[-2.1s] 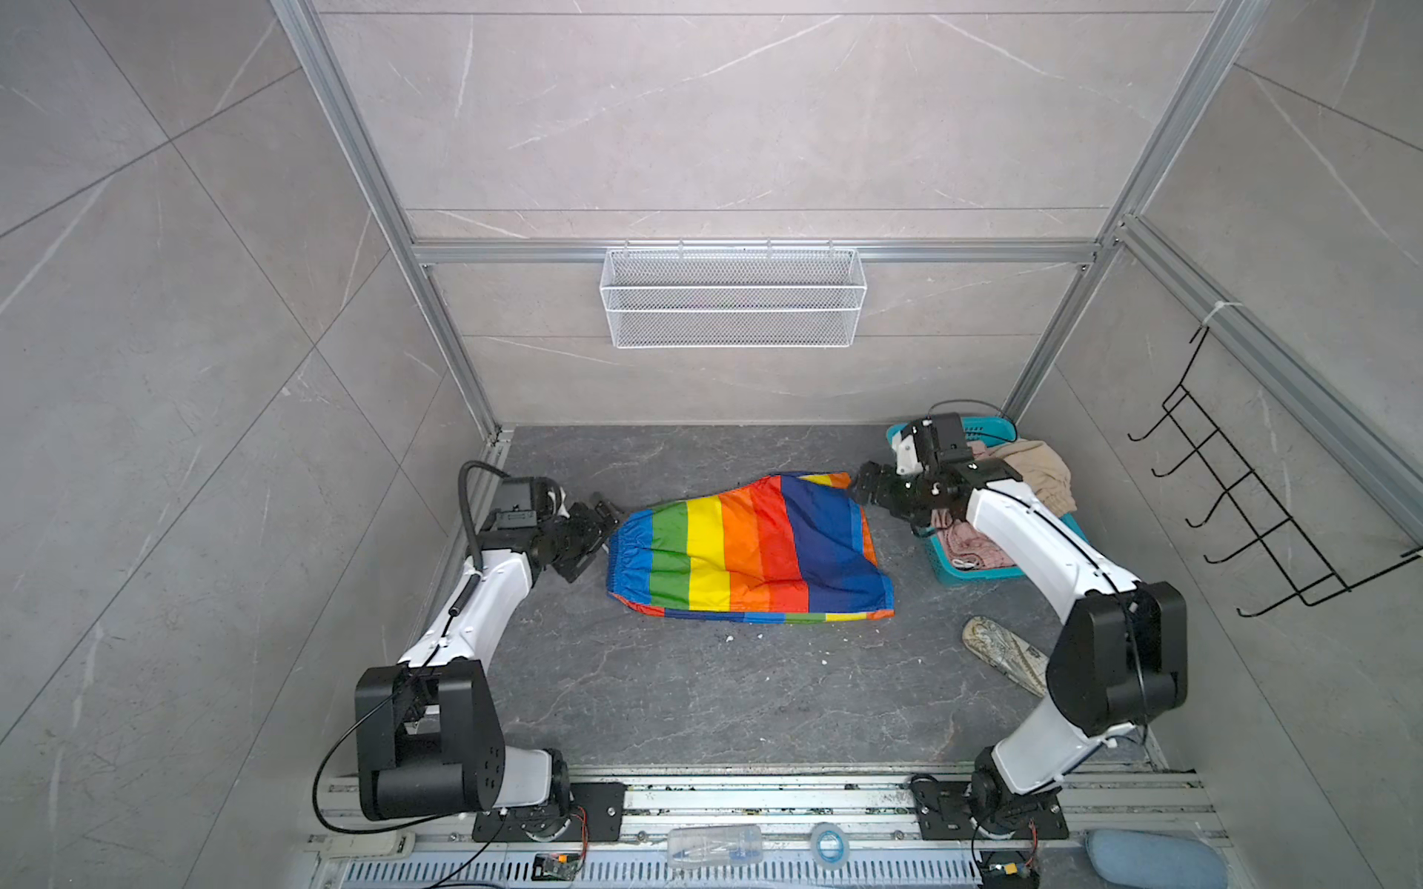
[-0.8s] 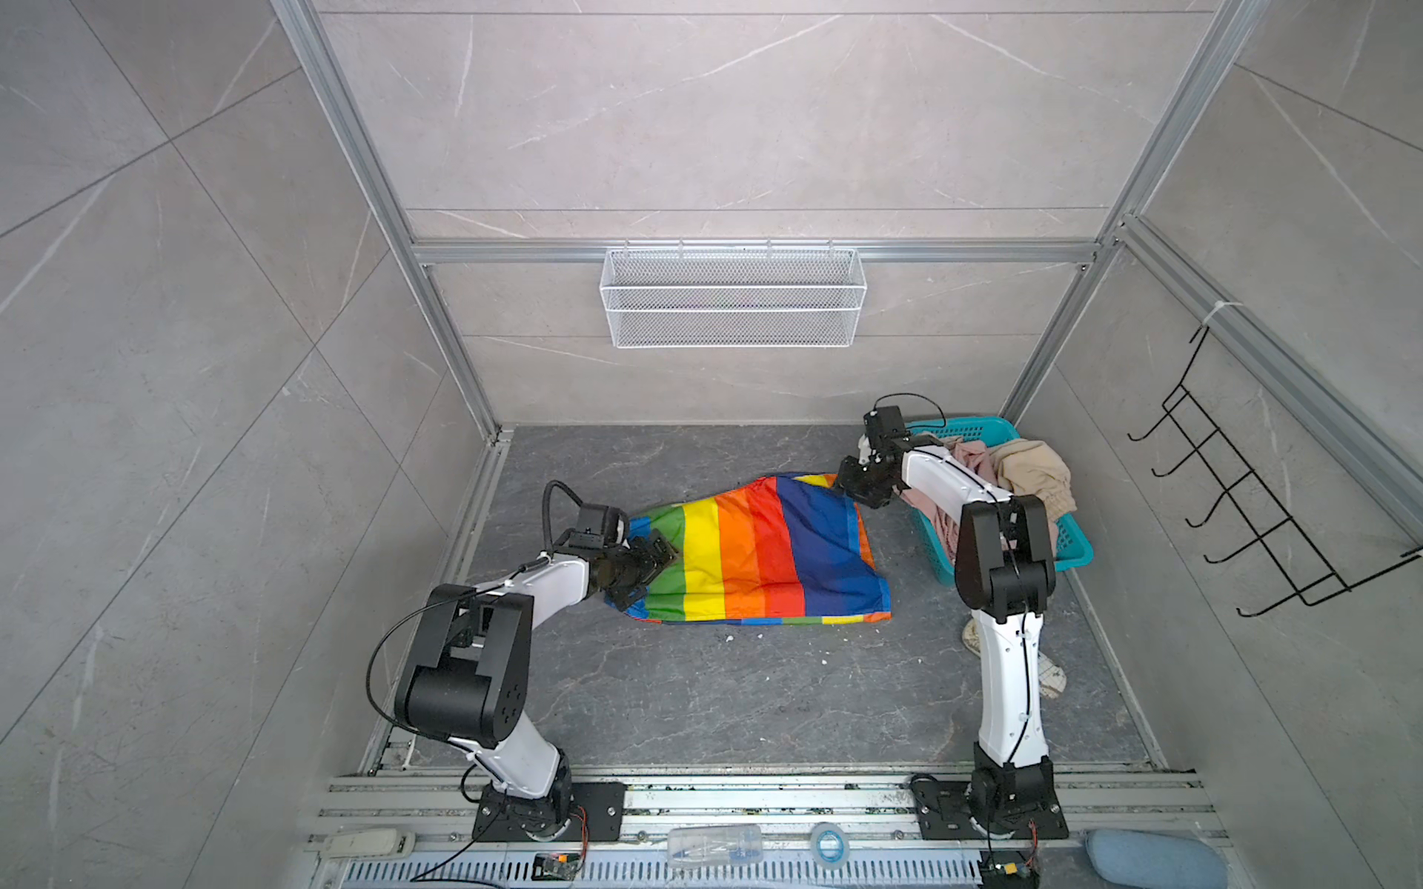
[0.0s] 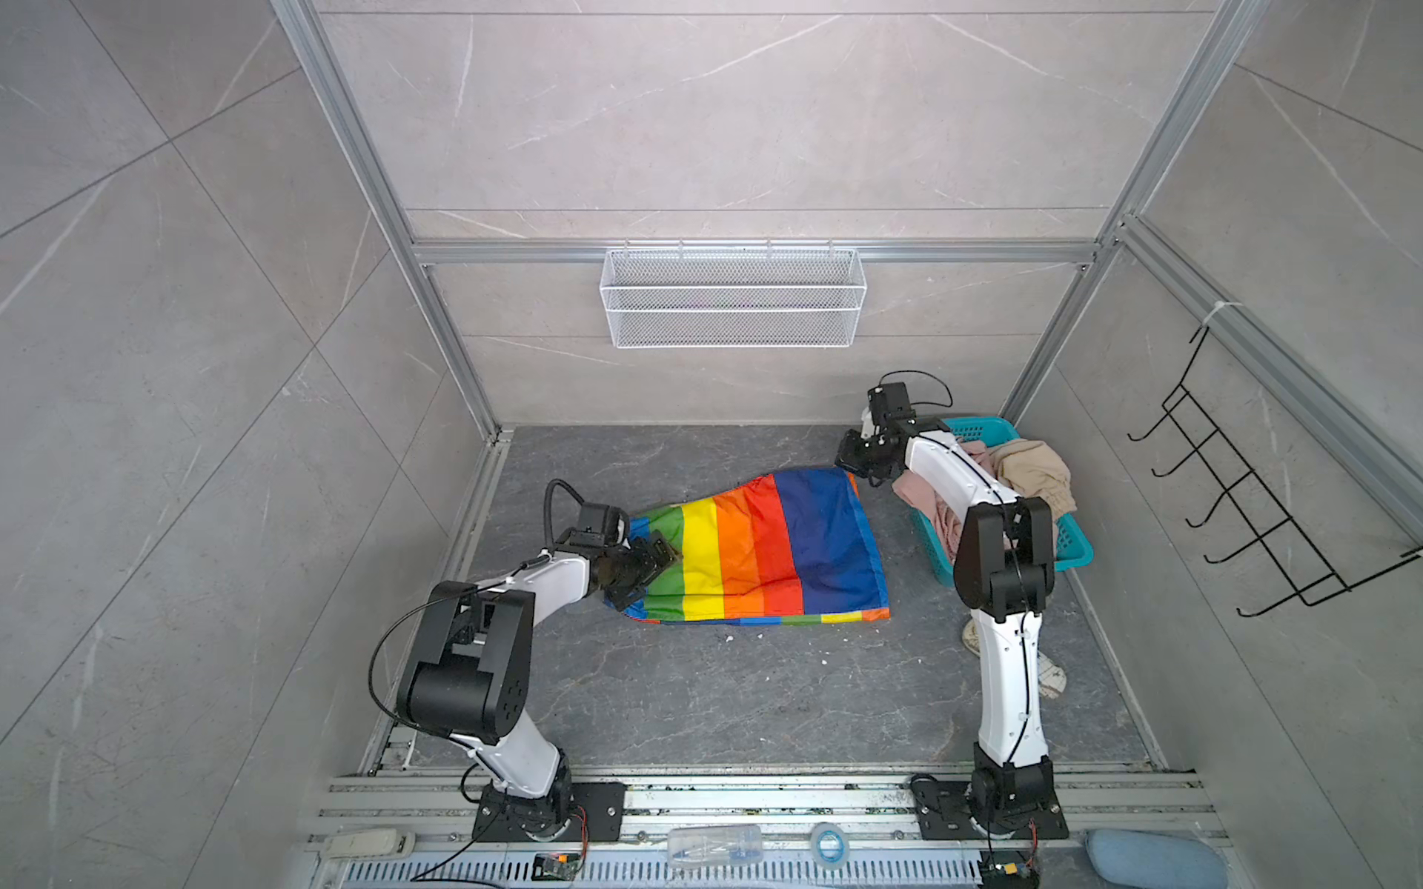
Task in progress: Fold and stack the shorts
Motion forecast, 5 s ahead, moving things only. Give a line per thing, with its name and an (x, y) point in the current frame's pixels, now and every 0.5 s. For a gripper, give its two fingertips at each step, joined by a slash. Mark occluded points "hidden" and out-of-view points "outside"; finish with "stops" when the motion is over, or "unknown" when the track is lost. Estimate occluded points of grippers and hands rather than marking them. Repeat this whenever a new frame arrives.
robot's left gripper: (645, 590)/(681, 557) (646, 585)/(681, 552) (651, 537)/(683, 504) (648, 561)/(680, 525) (631, 548)/(669, 519) (588, 574)/(627, 546) (594, 585)/(631, 561) (621, 573)/(623, 572) (636, 535)/(638, 534) stops
robot's right gripper: (841, 463)/(843, 464) (829, 464)/(853, 474) (808, 460)/(853, 475) (801, 573)/(844, 589) (828, 563)/(871, 581) (824, 553)/(866, 570) (823, 553)/(866, 570) (823, 554)/(866, 572) (812, 539)/(853, 559) (723, 480)/(750, 513) (699, 464)/(722, 496)

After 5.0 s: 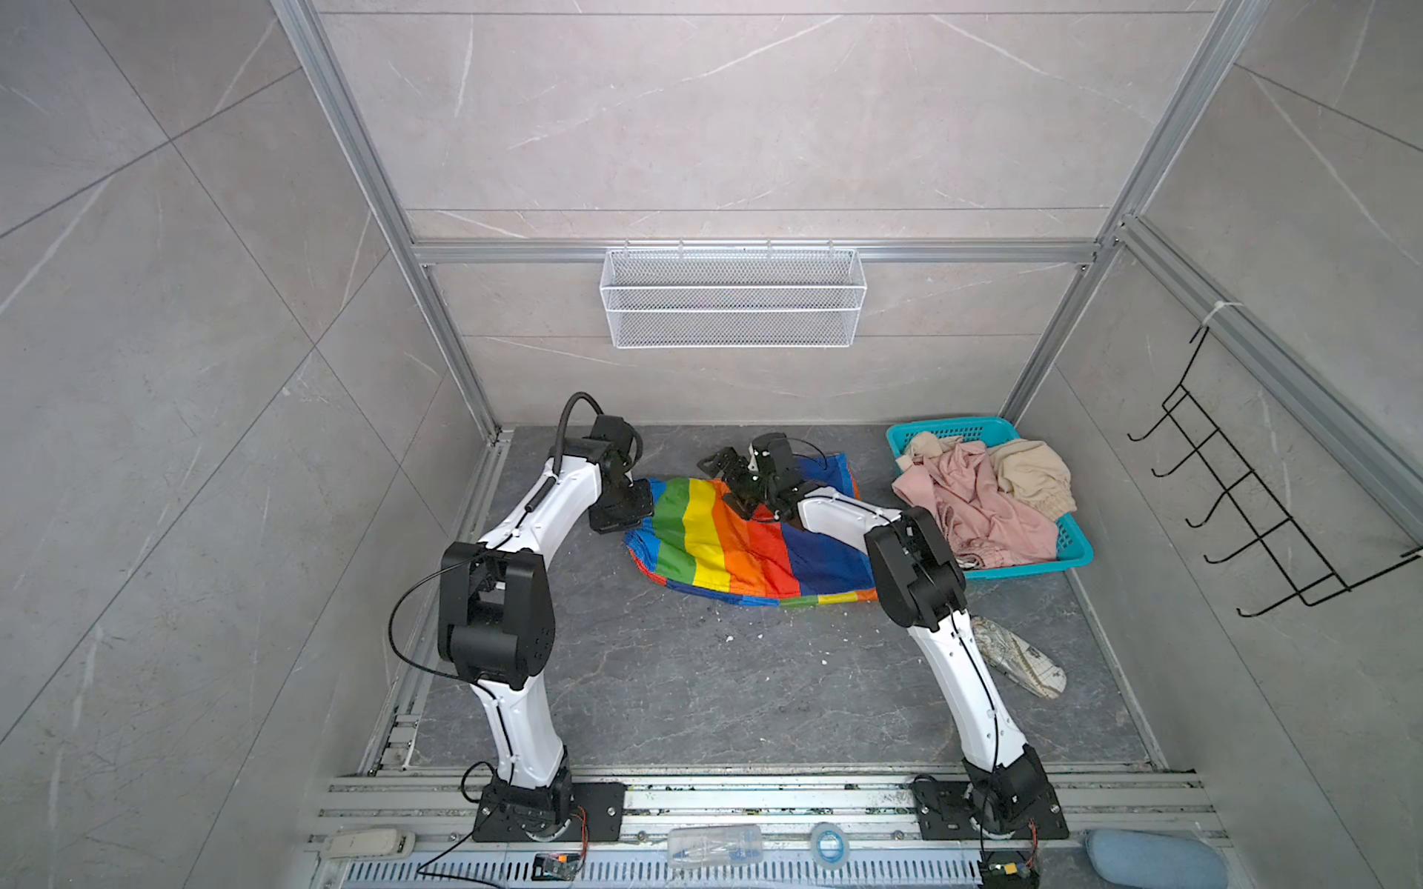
rainbow striped shorts: (756, 533) (754, 529) (754, 529) (754, 529) (754, 529) (754, 529) (743, 533) (723, 539) (717, 543) (735, 549) (739, 551)
robot's left gripper: (639, 525)/(641, 525) (640, 527)/(642, 527) (640, 524)/(642, 523) (640, 524)/(642, 523) (639, 525)/(642, 524) (639, 525)/(641, 524) (629, 528)/(632, 528) (604, 509)/(606, 509) (623, 488)/(626, 489) (686, 497)/(690, 498) (727, 511)/(734, 512)
robot's right gripper: (698, 463)/(722, 494) (693, 445)/(718, 475) (714, 463)/(743, 493) (705, 518)/(733, 550) (707, 515)/(734, 547) (710, 560)/(739, 592) (707, 562)/(736, 594) (766, 512)/(804, 536) (777, 559)/(819, 577) (768, 566)/(810, 583) (763, 563)/(803, 580)

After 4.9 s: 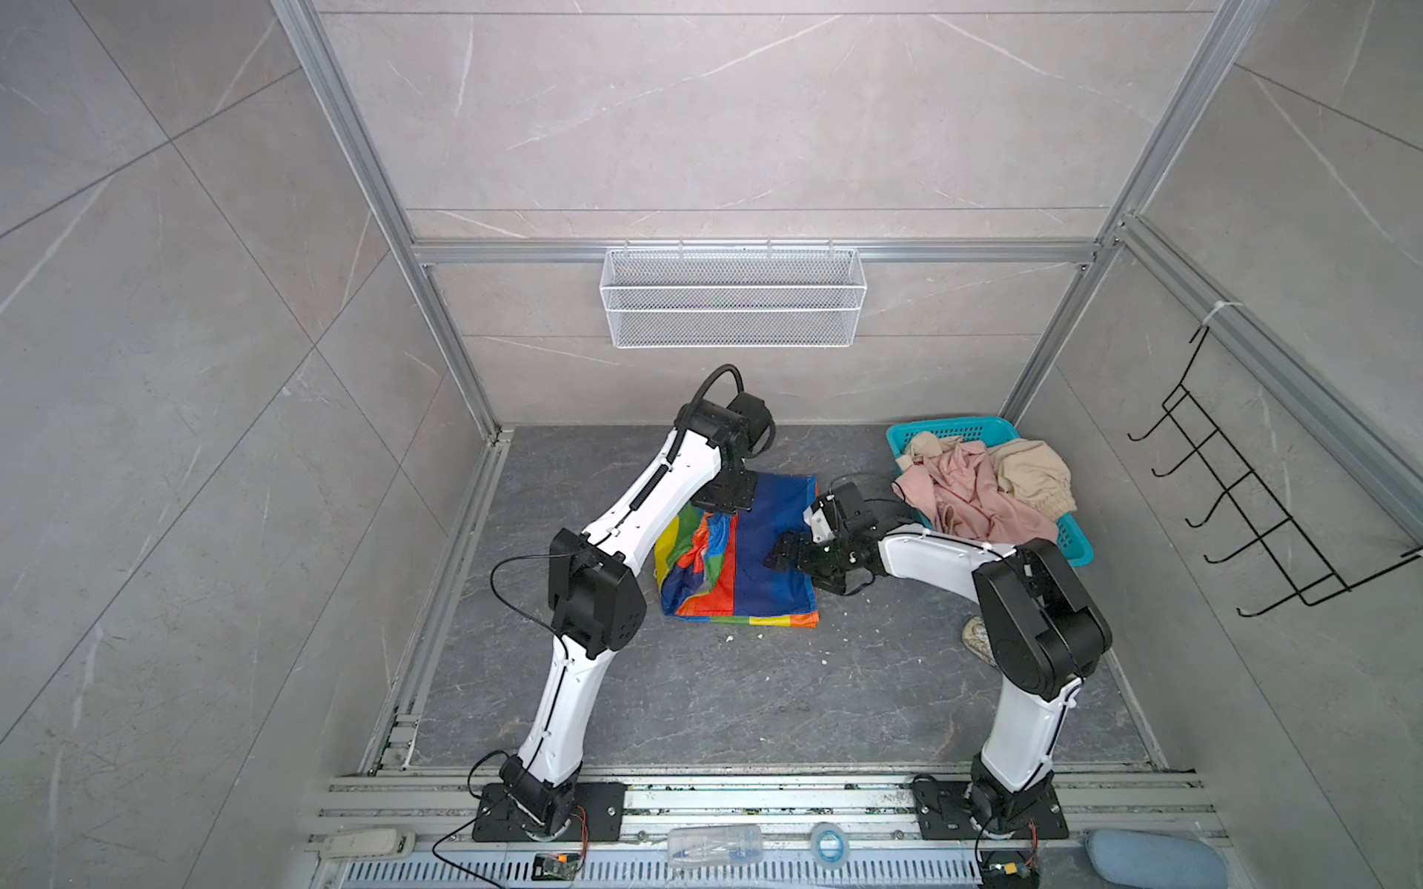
robot's left gripper: (720, 510)/(728, 511) (751, 525)/(758, 525) (762, 522)/(788, 516) (699, 462)/(750, 450) (689, 531)/(731, 509) (679, 554)/(717, 525) (673, 560)/(708, 527) (678, 561)/(711, 527) (690, 561)/(720, 525) (707, 594)/(738, 559) (709, 592)/(740, 557)
robot's right gripper: (764, 563)/(805, 580) (760, 561)/(798, 579) (757, 560)/(794, 578) (771, 553)/(811, 571) (742, 556)/(786, 567) (754, 553)/(760, 554) (784, 592)/(789, 593) (779, 558)/(814, 563) (770, 525)/(802, 531) (798, 520)/(802, 521) (801, 517)/(810, 519)

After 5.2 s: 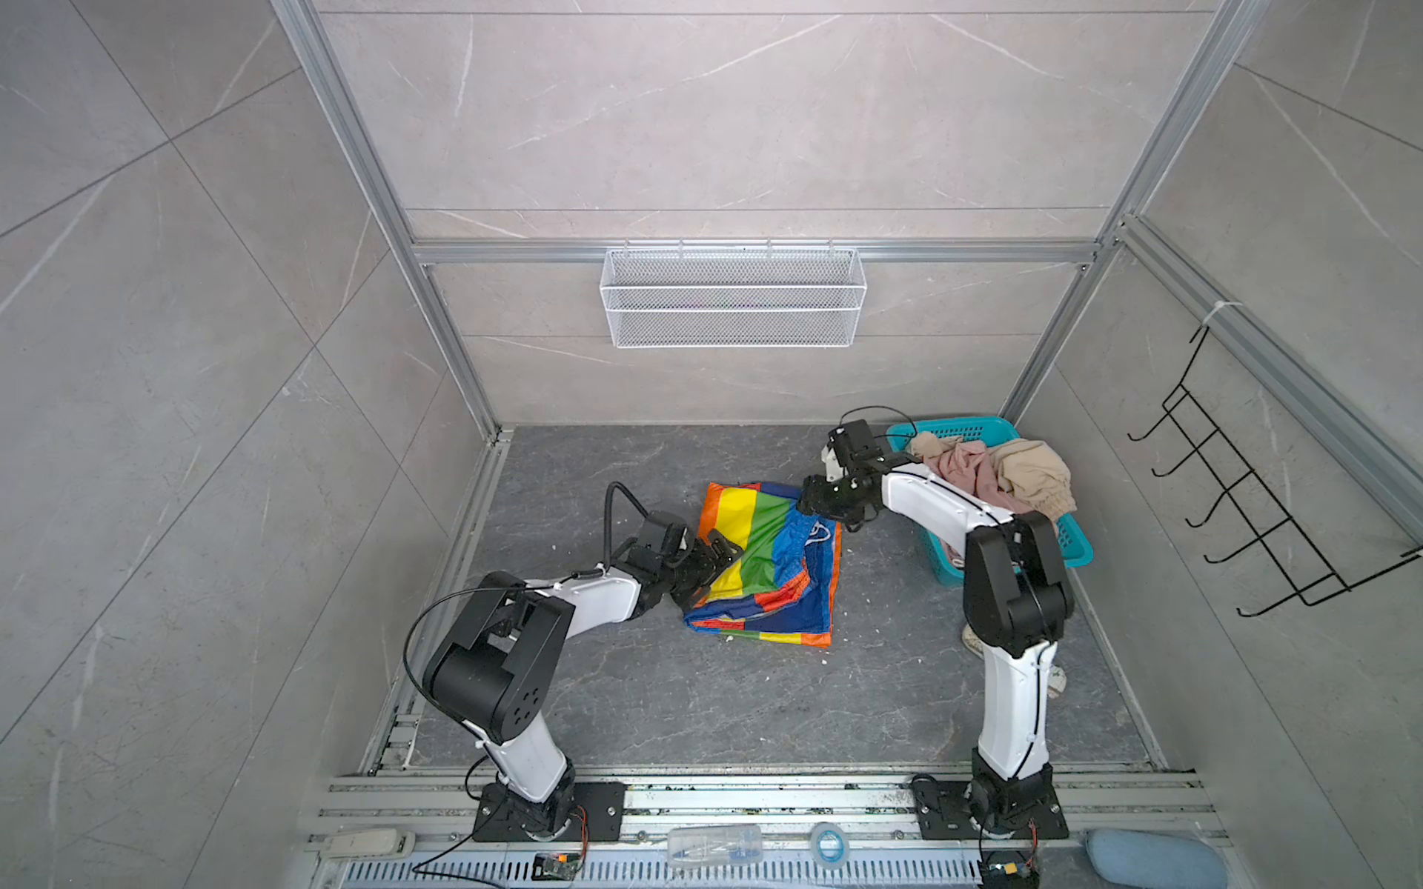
rainbow striped shorts: (765, 562) (763, 565) (760, 566) (762, 571) (766, 573) (767, 573) (768, 573) (769, 571) (636, 507) (585, 498) (576, 498)
robot's left gripper: (711, 585)/(742, 551) (719, 502)/(746, 466) (729, 535)/(756, 500) (726, 534)/(752, 499) (717, 505)/(749, 476) (698, 545)/(735, 525) (706, 565)/(724, 556) (708, 559)/(709, 558) (580, 501)/(582, 500) (530, 498)/(531, 498) (517, 497)/(518, 497)
robot's right gripper: (796, 506)/(826, 512) (775, 543)/(808, 552) (783, 570)/(797, 573) (808, 595)/(814, 596) (793, 563)/(840, 569) (814, 562)/(862, 572) (823, 560)/(870, 573) (826, 557)/(873, 571) (800, 562)/(848, 570) (806, 555)/(856, 561) (841, 529)/(898, 531)

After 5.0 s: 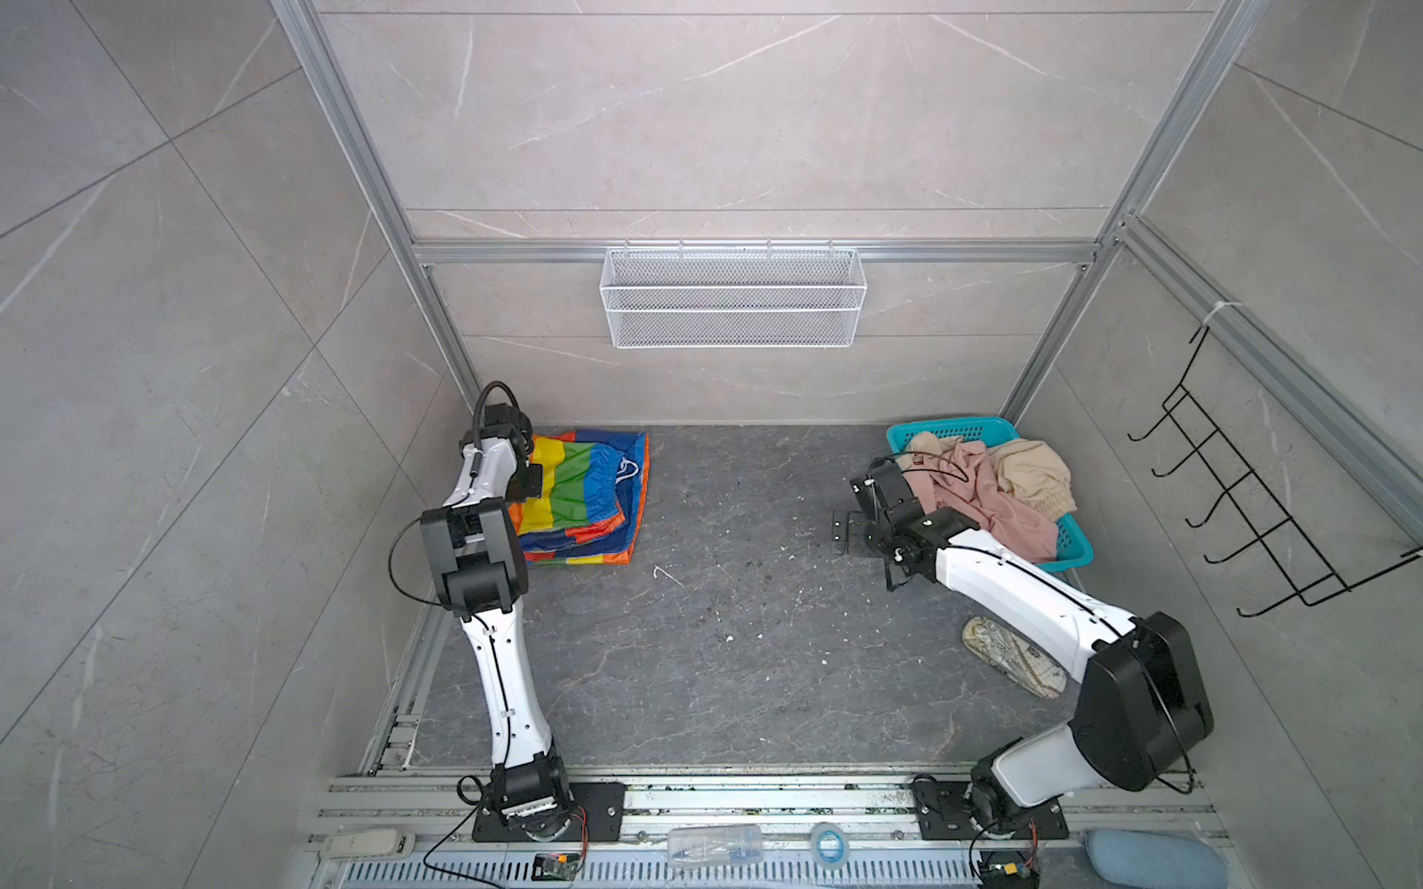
pink shorts: (974, 505) (974, 505) (974, 505) (975, 505) (979, 506) (983, 507) (900, 411) (765, 497) (740, 520) stops
robot's left gripper: (517, 497)/(518, 497) (488, 483)/(539, 478) (632, 433)/(686, 445) (771, 461)/(821, 499) (773, 470)/(821, 508) (776, 474)/(827, 508) (752, 456)/(807, 487) (637, 492)/(699, 496) (648, 549)/(705, 547) (653, 565)/(708, 558) (673, 580)/(725, 572)
robot's right gripper: (841, 529)/(898, 531) (867, 523)/(928, 530) (940, 496)/(998, 525) (930, 509)/(967, 535) (942, 507)/(954, 518) (952, 502)/(954, 504) (973, 354)/(975, 356) (814, 465)/(837, 477) (798, 540)/(841, 557) (779, 529)/(804, 541) (827, 516)/(829, 517)

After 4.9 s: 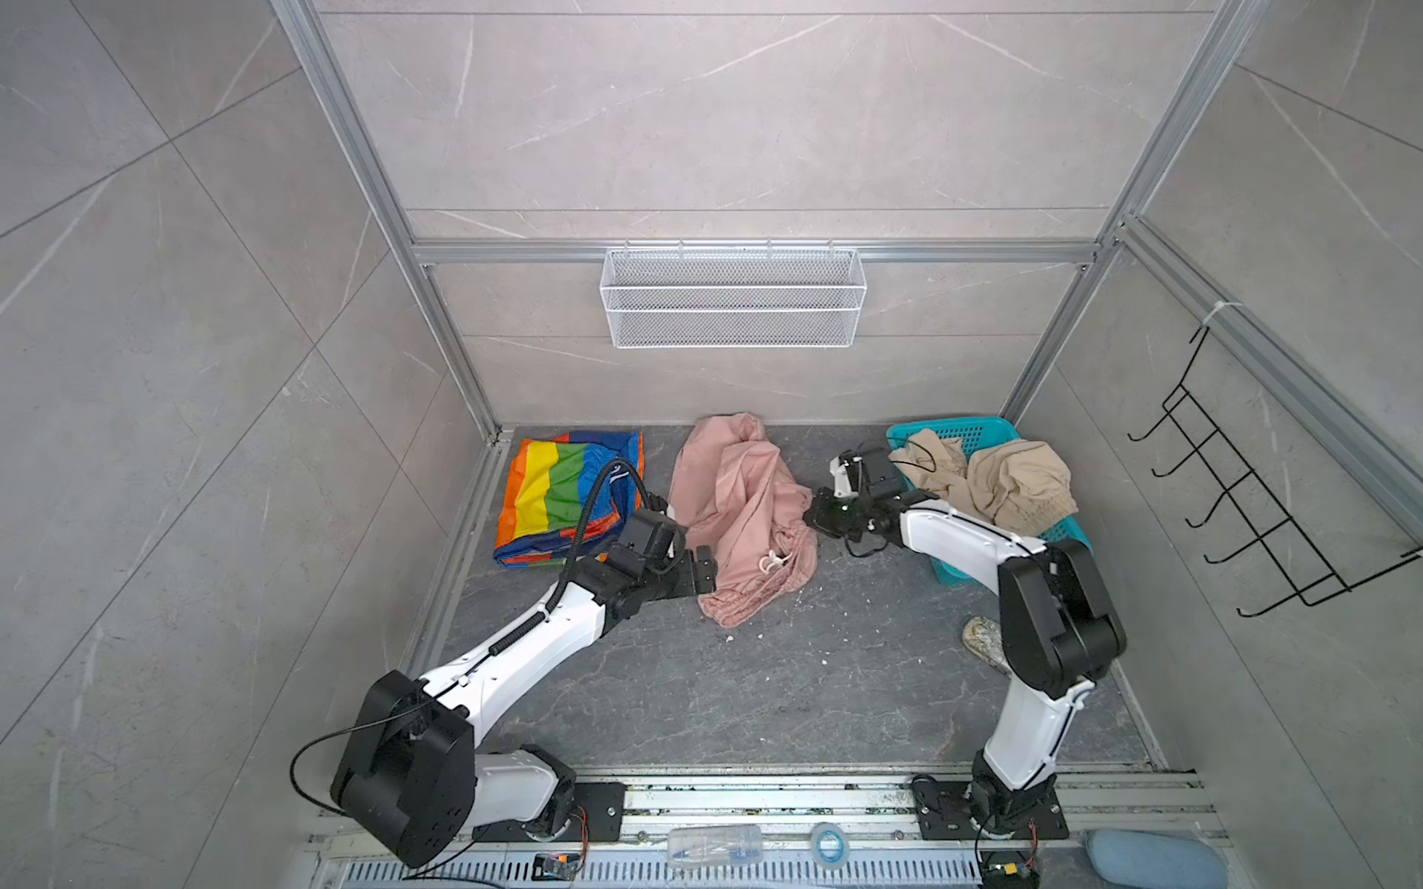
pink shorts: (743, 516) (783, 548) (807, 567) (807, 567) (814, 565) (810, 562) (805, 559) stops
robot's left gripper: (664, 576)/(716, 567) (714, 604)/(763, 598) (761, 631)/(812, 636) (782, 592)/(806, 594) (788, 555)/(809, 554) (810, 530)/(829, 527) (750, 520)/(796, 519) (709, 603)/(748, 605) (736, 620)/(746, 622) (736, 615)/(737, 615) (718, 602)/(719, 603)
robot's right gripper: (805, 516)/(807, 517) (864, 603)/(866, 605) (863, 601)/(866, 602) (862, 598)/(865, 599) (864, 611)/(866, 613) (844, 623)/(847, 626) (818, 585)/(857, 610) (819, 585)/(865, 605) (828, 575)/(876, 596) (829, 519)/(870, 545) (829, 508)/(835, 513)

